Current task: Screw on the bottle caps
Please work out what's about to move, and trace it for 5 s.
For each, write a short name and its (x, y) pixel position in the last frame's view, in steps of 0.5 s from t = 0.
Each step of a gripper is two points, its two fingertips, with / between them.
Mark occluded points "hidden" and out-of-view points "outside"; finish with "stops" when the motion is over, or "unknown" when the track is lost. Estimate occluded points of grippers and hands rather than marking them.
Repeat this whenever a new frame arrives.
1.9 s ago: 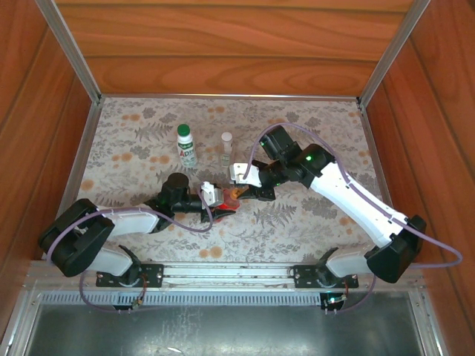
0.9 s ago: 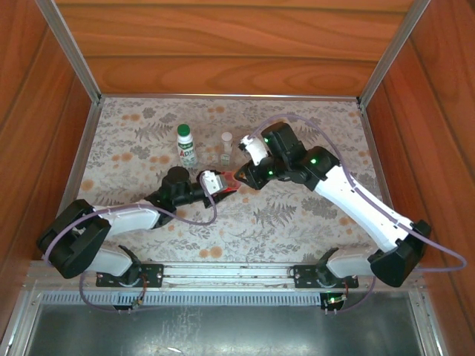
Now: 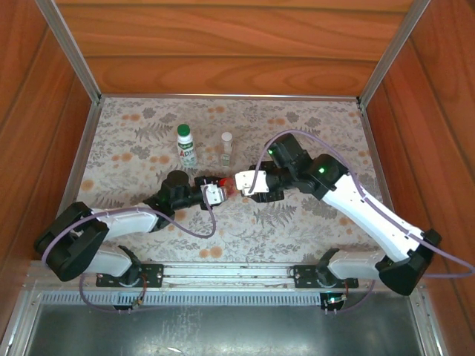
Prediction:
robot's right gripper: (249, 196)/(246, 178) (242, 195)/(239, 180) (240, 189)/(239, 180) (231, 183)/(240, 180) (244, 198)/(244, 182) (239, 196)/(237, 186) (236, 196)/(235, 186) (234, 183)/(240, 180) (238, 189)/(240, 174) (238, 194)/(236, 178) (236, 194)/(234, 182)

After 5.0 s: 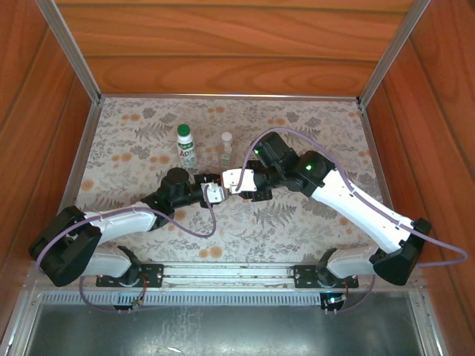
red bottle with orange cap: (220, 185) (220, 185) (225, 185) (232, 184) (240, 183) (239, 184) (236, 185) (237, 187) (236, 188) (239, 185) (248, 182)
robot's left gripper: (229, 176)/(232, 190) (229, 177)/(232, 191) (228, 173)/(232, 187) (236, 167)/(242, 183) (249, 175)/(250, 189) (250, 176)/(250, 191) (243, 164)/(247, 188) (244, 167)/(247, 184) (245, 171)/(247, 187) (243, 160)/(249, 174) (256, 156)/(267, 168)
robot's right gripper: (236, 194)/(234, 182) (236, 192)/(235, 183) (232, 177)/(239, 174) (240, 178)/(253, 161) (240, 172)/(245, 156) (235, 161)/(237, 153) (235, 159)/(238, 152) (235, 163)/(238, 154) (238, 163)/(239, 153) (238, 151)/(240, 146) (258, 147)/(266, 145)

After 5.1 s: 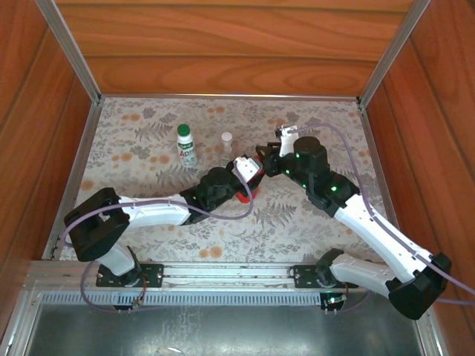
red bottle with orange cap: (250, 181) (250, 191) (249, 201) (249, 200) (250, 191) (247, 189) (241, 190) (243, 187) (261, 160) (264, 143) (265, 141)
robot's left gripper: (257, 158)/(267, 170) (257, 180)/(261, 195) (260, 189)/(261, 205) (259, 186)/(260, 202) (259, 167)/(266, 181) (246, 170)/(252, 184) (247, 173)/(252, 188) (245, 168)/(254, 192) (217, 169)/(233, 191) (204, 168)/(224, 188) (201, 166)/(221, 185)
robot's right gripper: (256, 148)/(267, 146) (252, 177)/(258, 161) (248, 180)/(251, 169) (249, 178)/(250, 172) (254, 155)/(259, 152) (258, 163)/(271, 154) (244, 171)/(255, 161) (245, 167)/(251, 163) (264, 146)/(272, 143) (262, 124)/(269, 121) (256, 125)/(276, 117)

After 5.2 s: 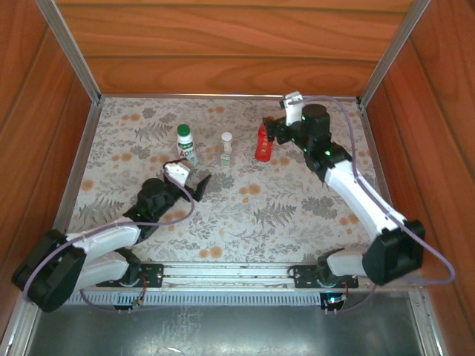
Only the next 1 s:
robot's left gripper: (187, 159)/(209, 175) (127, 157)/(156, 160) (119, 162)/(145, 159)
robot's right gripper: (265, 119)/(291, 110) (307, 155)/(334, 156) (306, 157)/(331, 160)

